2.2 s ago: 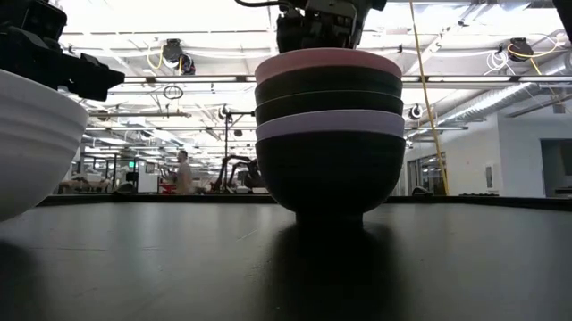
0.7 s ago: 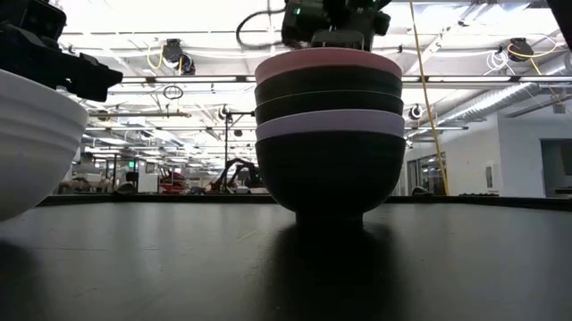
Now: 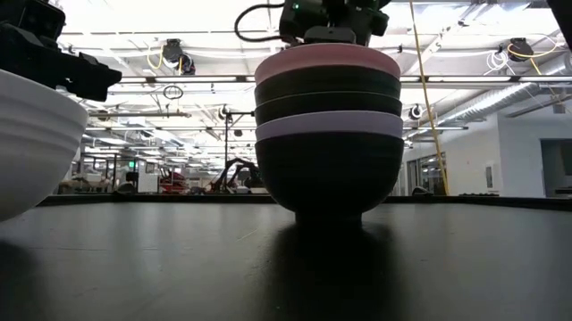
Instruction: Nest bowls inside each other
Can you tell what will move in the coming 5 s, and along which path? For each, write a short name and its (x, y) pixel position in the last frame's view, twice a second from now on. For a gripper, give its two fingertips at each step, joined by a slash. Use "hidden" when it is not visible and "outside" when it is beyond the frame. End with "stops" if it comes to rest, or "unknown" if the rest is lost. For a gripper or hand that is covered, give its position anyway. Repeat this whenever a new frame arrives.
left gripper: (121, 77)/(105, 95) (122, 82)/(106, 98) (122, 79)/(106, 97) (120, 63)/(107, 89) (109, 49)/(107, 80) (112, 47)/(107, 80) (116, 45)/(108, 80) (114, 29)/(106, 68) (110, 10)/(103, 58) (115, 9)/(106, 71) (85, 67)/(96, 98)
right gripper: (325, 105)/(327, 121) (324, 91)/(326, 112) (328, 46)/(336, 73) (358, 22)/(392, 50) (424, 73)/(455, 106) (435, 100)/(466, 128) (436, 92)/(466, 125) (439, 70)/(464, 108) stops

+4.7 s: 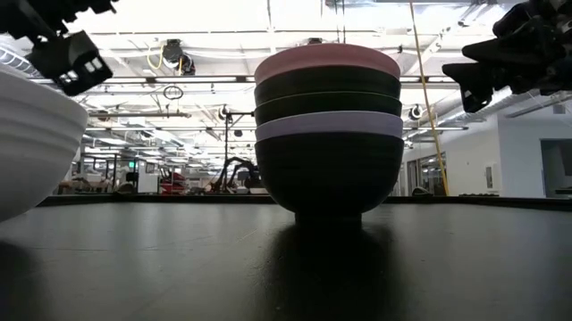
white bowl: (4, 148) (4, 148) (4, 148) (4, 148) (7, 139) (37, 76) (108, 15) (207, 0) (292, 7) (319, 34) (319, 65)
left gripper: (116, 9)/(107, 75) (70, 97)/(90, 110) (57, 111)/(84, 121) (65, 118)/(90, 128) (85, 129)/(94, 138) (116, 97)/(124, 106) (151, 43)/(155, 55) (208, 16)/(206, 29) (274, 21)/(269, 33) (301, 49)/(297, 60) (301, 69)/(298, 79)
right gripper: (442, 69)/(466, 109) (444, 69)/(466, 110) (444, 69)/(467, 111) (445, 71)/(467, 113) (445, 73)/(467, 114) (445, 73)/(467, 114) (445, 74)/(467, 115) (445, 76)/(467, 116) (445, 80)/(469, 117) stops

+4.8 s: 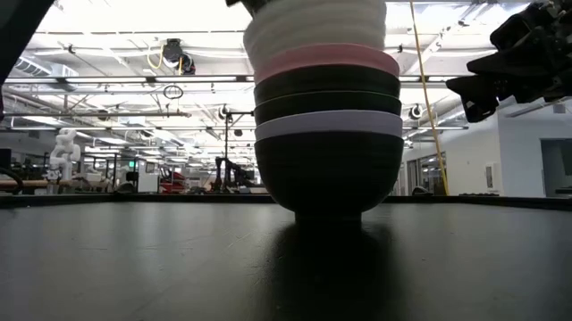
white bowl: (316, 62) (324, 69) (326, 73) (320, 73) (317, 76) (316, 80) (316, 91) (303, 84) stops
pink bowl: (327, 103) (330, 96) (328, 91) (321, 91) (318, 95) (316, 99) (317, 95) (303, 90) stops
dark green bowl: (327, 121) (330, 113) (329, 109) (321, 108) (318, 111) (316, 116) (317, 112) (303, 106) stops
dark green bowl: (328, 142) (331, 136) (330, 132) (321, 131) (318, 135) (316, 139) (317, 134) (304, 128) stops
lavender bowl: (329, 158) (332, 156) (331, 154) (322, 153) (319, 157) (317, 161) (318, 154) (305, 150) stops
dark green bowl: (329, 176) (333, 174) (331, 173) (322, 172) (319, 175) (317, 179) (318, 173) (306, 169) stops
left gripper: (298, 68)/(295, 78) (308, 72)/(306, 81) (312, 74)/(310, 84) (307, 73)/(304, 83) (302, 69)/(300, 79) (299, 64)/(296, 73) (300, 73)/(298, 82) (299, 83)/(297, 92) (301, 80)/(297, 92) (302, 69)/(297, 84) (301, 59)/(296, 76)

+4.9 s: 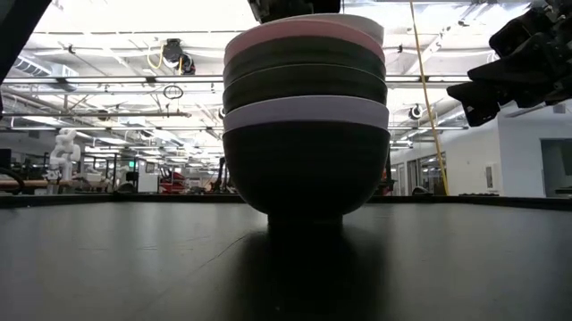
white bowl: (305, 84) (304, 74) (305, 66) (312, 63) (316, 61) stops
pink bowl: (305, 91) (304, 87) (306, 83) (312, 80) (317, 77) stops
dark green bowl: (305, 107) (304, 104) (306, 100) (312, 97) (317, 95) stops
dark green bowl: (306, 129) (305, 127) (306, 125) (313, 122) (318, 120) stops
lavender bowl: (306, 151) (305, 150) (307, 148) (314, 147) (319, 145) stops
dark green bowl: (306, 170) (305, 170) (308, 169) (314, 168) (320, 168) stops
left gripper: (301, 62)/(296, 78) (300, 47)/(295, 69) (300, 35)/(296, 62) (305, 26)/(299, 56) (308, 18)/(302, 50) (299, 2)/(293, 31) outside (190, 18)/(159, 45) (170, 27)/(141, 57) (145, 46)/(119, 77) (133, 70)/(109, 96)
right gripper: (446, 89)/(471, 123) (446, 88)/(470, 122) (446, 88)/(470, 122) (445, 88)/(470, 122) (445, 88)/(470, 122) (445, 88)/(470, 122) (444, 83)/(469, 118) (441, 64)/(465, 103) (439, 62)/(465, 99) (439, 67)/(468, 103) (440, 69)/(470, 107)

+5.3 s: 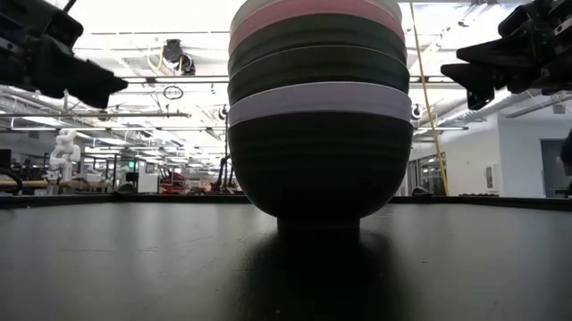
left gripper: (128, 85)/(105, 105) (124, 97)/(105, 114) (125, 94)/(110, 112) (129, 82)/(118, 103) (147, 115)/(142, 104) (144, 108)/(125, 113) (143, 105)/(123, 113) (137, 95)/(124, 107) (127, 70)/(125, 92) (123, 70)/(123, 91) (121, 70)/(122, 92)
right gripper: (440, 69)/(470, 107) (440, 71)/(471, 108) (437, 72)/(471, 106) (432, 72)/(472, 102) (431, 79)/(467, 107) (431, 84)/(468, 111) (430, 90)/(468, 115) (434, 79)/(463, 110) (439, 63)/(459, 100) (461, 49)/(459, 98) (463, 58)/(461, 102)

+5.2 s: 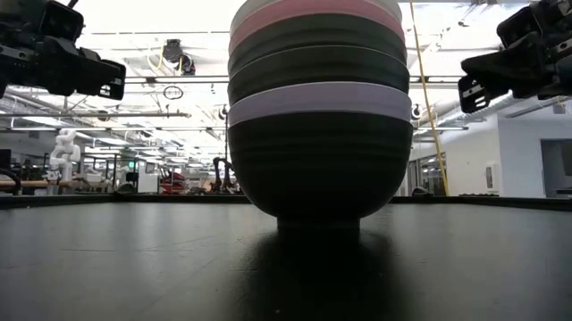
left gripper: (121, 70)/(122, 93) (110, 66)/(121, 87) (123, 77)/(118, 101) (130, 77)/(105, 93) (122, 68)/(103, 89) (120, 67)/(102, 87) (118, 65)/(102, 86) (118, 65)/(103, 86) (118, 66)/(103, 87) (118, 68)/(103, 88) (119, 72)/(103, 91)
right gripper: (461, 65)/(462, 105) (467, 62)/(465, 102) (476, 45)/(473, 94) (474, 37)/(481, 85) (490, 8)/(492, 66) (486, 13)/(502, 64) (475, 30)/(500, 70) (456, 57)/(483, 88) (447, 70)/(472, 100) (447, 69)/(468, 103) (447, 63)/(466, 101)

